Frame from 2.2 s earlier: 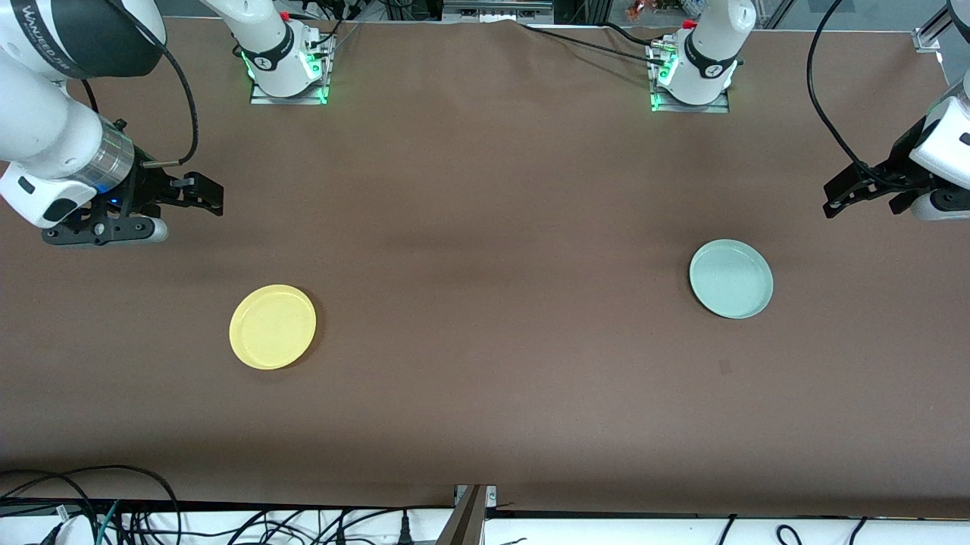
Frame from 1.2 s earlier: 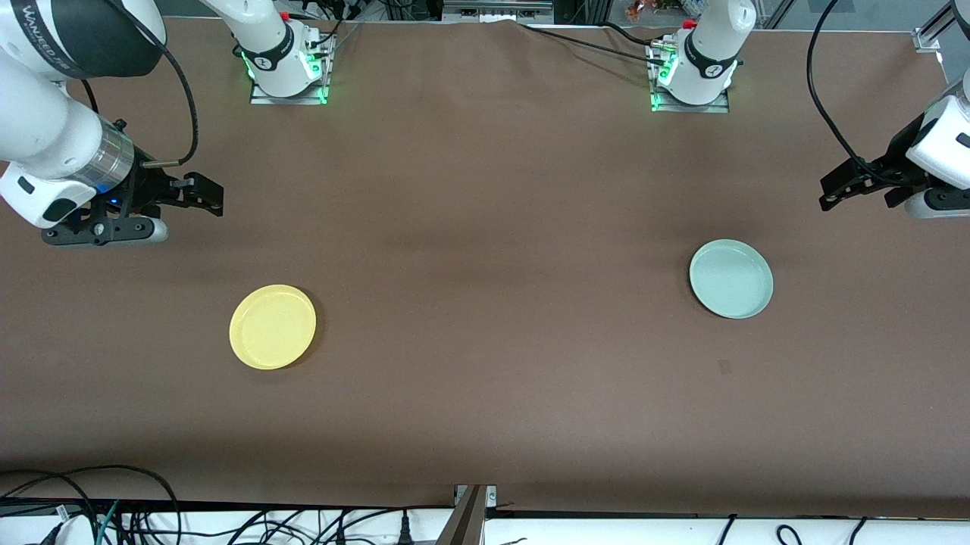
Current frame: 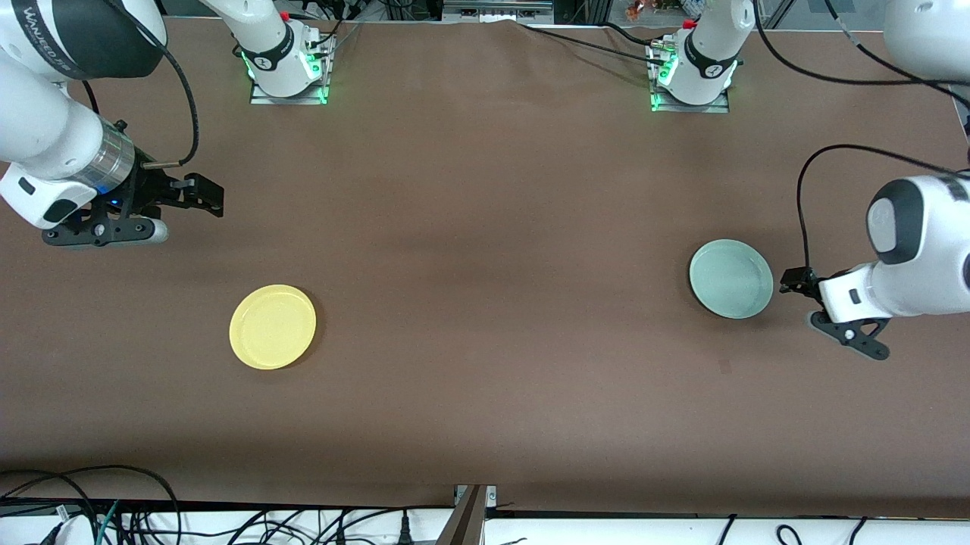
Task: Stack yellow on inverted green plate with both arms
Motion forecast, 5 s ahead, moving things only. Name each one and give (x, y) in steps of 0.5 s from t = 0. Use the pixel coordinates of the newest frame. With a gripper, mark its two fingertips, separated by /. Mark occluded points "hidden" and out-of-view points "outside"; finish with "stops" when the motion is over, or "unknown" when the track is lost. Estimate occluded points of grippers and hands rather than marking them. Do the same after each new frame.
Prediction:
pale green plate: (731, 279) (731, 279) (732, 280) (739, 280) (742, 285) (744, 290) (678, 293) (611, 287) (562, 276) (531, 281) (524, 284)
robot's left gripper: (786, 288)/(828, 311) (759, 290)/(795, 314) (758, 293)/(784, 312) (771, 305)/(776, 308) (785, 315)/(789, 318) (790, 313)/(794, 316) (720, 309)/(724, 312) (611, 278)/(614, 279) (581, 274)/(584, 274) (491, 275)/(521, 275) (476, 311)/(519, 306)
robot's right gripper: (161, 216)/(218, 212) (161, 216)/(218, 213) (162, 217)/(219, 213) (161, 219)/(218, 215) (162, 224)/(219, 220) (160, 229)/(217, 226) (160, 230)/(217, 226) (160, 230)/(217, 227) (157, 235)/(213, 233) (135, 259)/(190, 254) (154, 289)/(204, 286)

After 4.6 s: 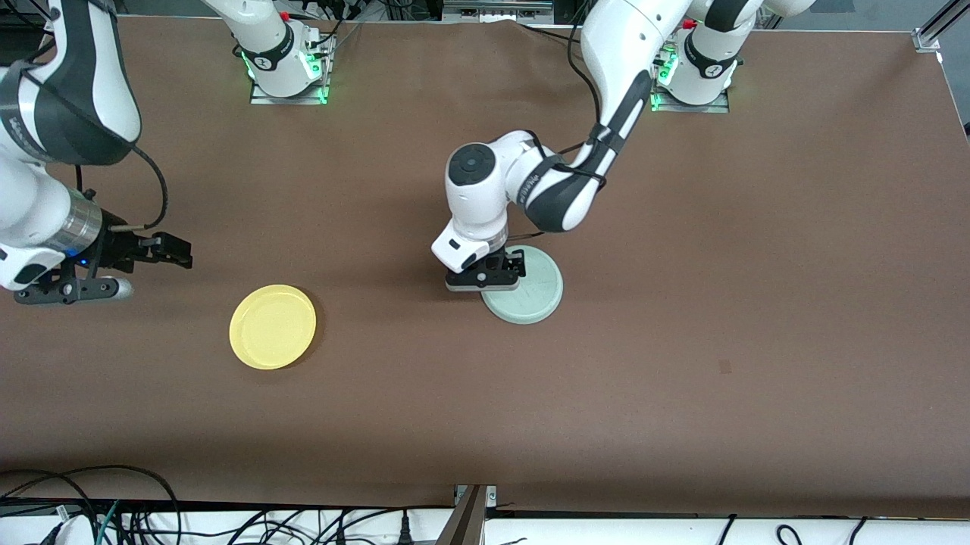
yellow plate: (273, 327) (273, 327) (273, 327) (273, 327) (271, 327) (268, 328) (268, 329) (307, 316) (390, 284) (488, 243) (519, 246)
robot's left gripper: (470, 283)/(508, 282) (505, 320)/(549, 312) (647, 308)/(700, 307) (735, 250)/(791, 255) (812, 205)/(876, 215) (817, 213)/(883, 221) (814, 194)/(880, 202) (809, 194)/(875, 203) (803, 194)/(868, 204) stops
robot's right gripper: (134, 267)/(188, 263) (164, 297)/(213, 294) (189, 316)/(232, 314) (201, 331)/(236, 328) (209, 334)/(239, 332) (219, 334)/(235, 333) (224, 335)/(225, 335) (253, 319)/(254, 319) (348, 282)/(350, 282) (461, 230)/(462, 230) (478, 232)/(480, 232)

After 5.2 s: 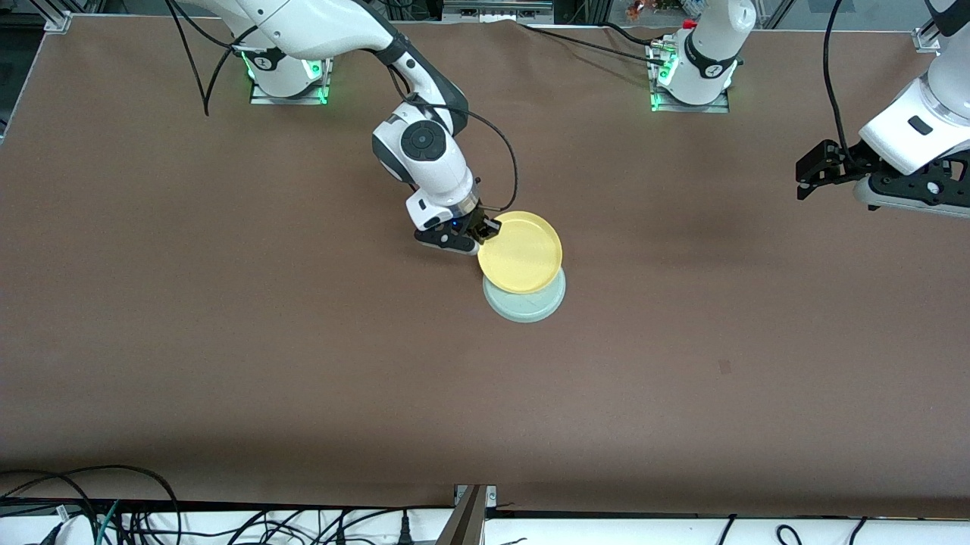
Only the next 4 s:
yellow plate: (520, 253) (528, 265) (527, 271) stops
robot's right gripper: (480, 240)/(481, 240) (487, 252)/(488, 252) (489, 257)/(490, 257) (484, 261)/(488, 262) (459, 261)/(491, 271) (368, 240)/(413, 255) (247, 191)/(299, 201) (126, 146)/(182, 149) (97, 143)/(157, 147)

